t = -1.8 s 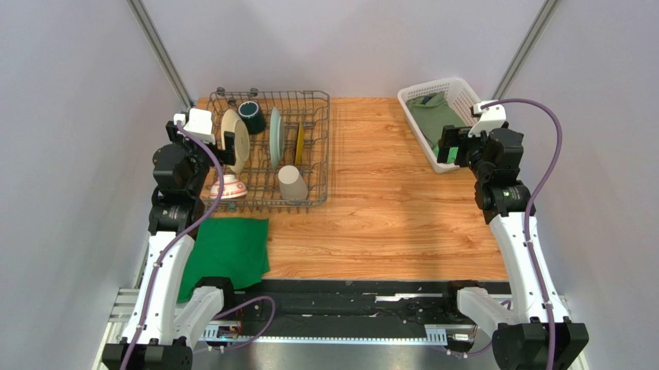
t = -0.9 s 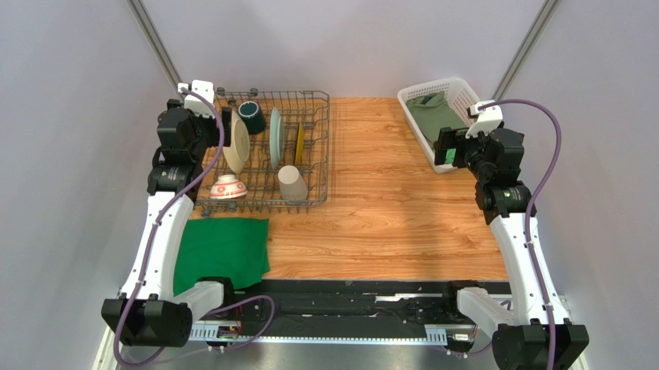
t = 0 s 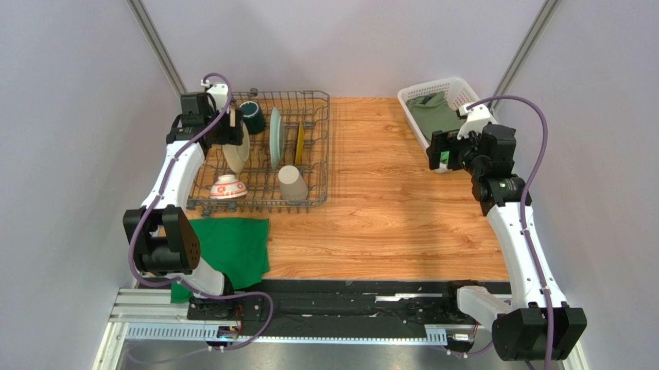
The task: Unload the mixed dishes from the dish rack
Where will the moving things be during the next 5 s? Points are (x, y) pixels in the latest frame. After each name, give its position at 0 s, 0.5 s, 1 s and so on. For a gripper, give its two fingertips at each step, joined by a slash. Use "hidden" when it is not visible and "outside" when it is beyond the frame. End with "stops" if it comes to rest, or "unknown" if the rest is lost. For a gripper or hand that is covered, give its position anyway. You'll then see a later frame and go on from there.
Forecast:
cream plate with bird pattern: (235, 141) (235, 141) (235, 141) (235, 141) (236, 141) (233, 141) (225, 135) (223, 117) (269, 98) (338, 124) (364, 147)
robot's left gripper: (217, 132)/(242, 135) (221, 137)/(242, 139) (219, 134)/(238, 135) (228, 137)/(238, 137) (230, 137)/(239, 137) (228, 138)/(237, 138) (230, 131)/(232, 131) (228, 113)/(231, 113) (277, 108)/(280, 110) (345, 139)/(346, 142) (377, 167)/(377, 170)
robot's right gripper: (428, 150)/(460, 144) (427, 150)/(459, 143) (426, 151)/(457, 144) (425, 152)/(457, 145) (425, 152)/(456, 145) (425, 153)/(456, 145) (424, 154)/(455, 146) (424, 154)/(455, 146) (426, 153)/(457, 146) (437, 150)/(471, 147) (451, 147)/(486, 148)

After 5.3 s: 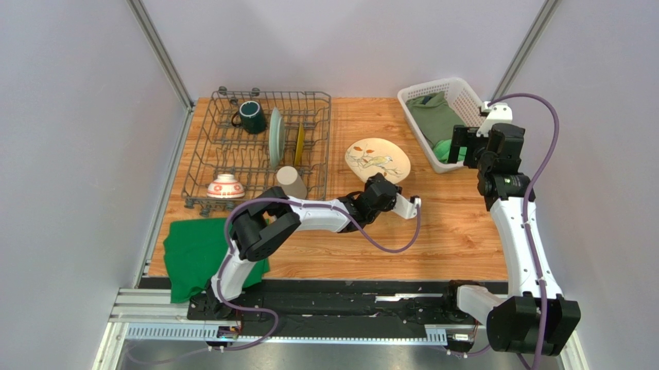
robot's left gripper: (381, 176)/(381, 179) (386, 168)/(385, 171) (385, 172)/(385, 175) (387, 170)/(386, 173) (387, 167)/(387, 174) (384, 170)/(383, 183) (382, 175)/(381, 190) (376, 142)/(382, 164) (295, 104)/(320, 123) (261, 112)/(289, 122) (257, 124)/(283, 132)

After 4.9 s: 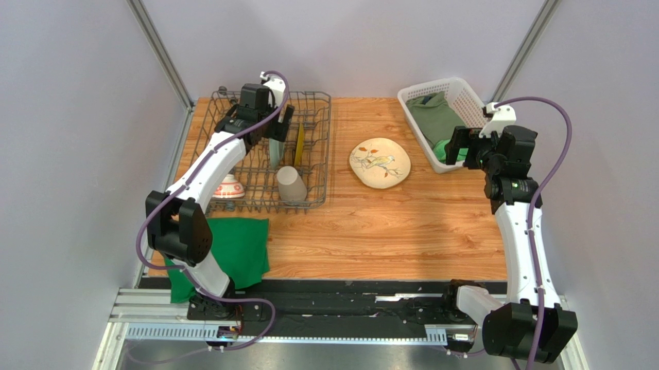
pale green plate with flower: (276, 138) (276, 138) (276, 139) (276, 140) (275, 140) (275, 141) (274, 139) (269, 134) (272, 125) (288, 108) (330, 110)
robot's left gripper: (257, 121)/(283, 130) (260, 128)/(285, 134) (266, 134)/(284, 139) (272, 134)/(282, 136) (274, 135)/(282, 136) (274, 136)/(281, 137) (275, 136)/(281, 136) (271, 129)/(276, 129) (271, 123)/(276, 122) (285, 109)/(290, 110) (333, 114)/(337, 119)

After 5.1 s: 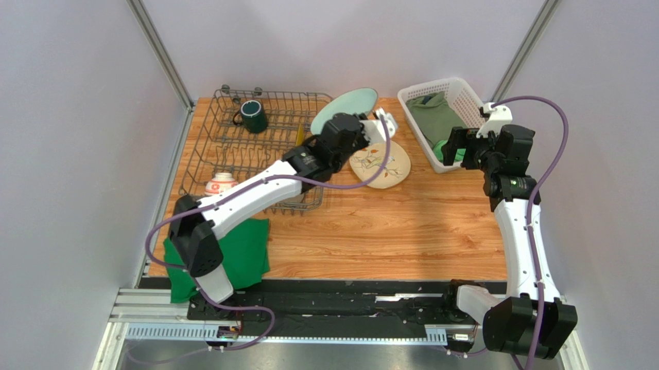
pale green plate with flower: (345, 113) (367, 134) (374, 144) (378, 152) (380, 154) (380, 158) (379, 160) stops
robot's left gripper: (350, 123)/(353, 127) (372, 149)/(372, 154) (382, 158)/(381, 162) (382, 164)/(381, 168) (383, 165)/(382, 169) (383, 169)/(382, 172) (382, 171)/(382, 175) (382, 172)/(381, 177) (384, 171)/(382, 180) (383, 176)/(382, 185) (383, 178)/(381, 186)

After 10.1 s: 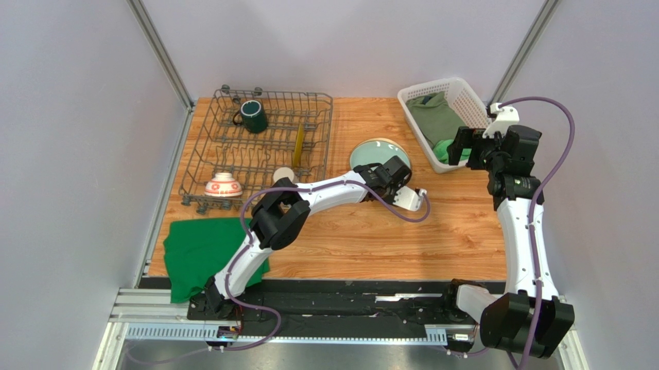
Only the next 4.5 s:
robot's left gripper: (380, 179)/(377, 190) (381, 172)/(375, 190) (381, 170)/(374, 192) (370, 163)/(366, 188) (321, 115)/(334, 138) (285, 113)/(304, 128) (288, 130)/(304, 141) (297, 138)/(304, 142) (296, 137)/(302, 140) (295, 131)/(299, 133)

